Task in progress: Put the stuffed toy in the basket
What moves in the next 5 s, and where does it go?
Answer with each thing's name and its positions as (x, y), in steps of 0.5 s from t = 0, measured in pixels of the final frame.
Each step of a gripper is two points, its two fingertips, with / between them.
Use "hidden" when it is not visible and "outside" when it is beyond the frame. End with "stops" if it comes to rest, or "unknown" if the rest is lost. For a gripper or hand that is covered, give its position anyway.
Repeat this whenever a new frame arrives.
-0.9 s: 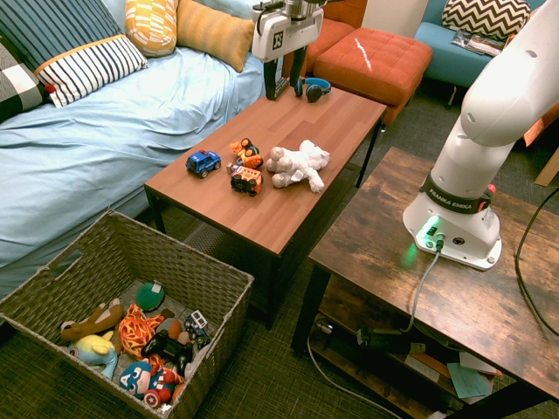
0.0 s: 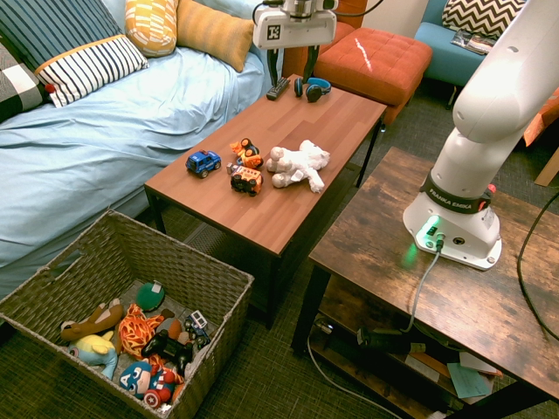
white stuffed animal: (299, 165) (299, 165) (299, 165) (299, 166) (297, 167) (293, 167) (298, 164) (297, 133) (237, 116) (180, 145) (142, 205)
gripper: (302, 84)/(274, 88) (291, 118)/(265, 123) (315, 142)/(290, 148) (316, 159)/(292, 166) (307, 169)/(284, 175) (301, 172)/(282, 178) (302, 173)/(293, 176) (300, 143)/(296, 144) (252, 110)/(247, 113) (194, 136)/(188, 140) (140, 223)/(134, 228)

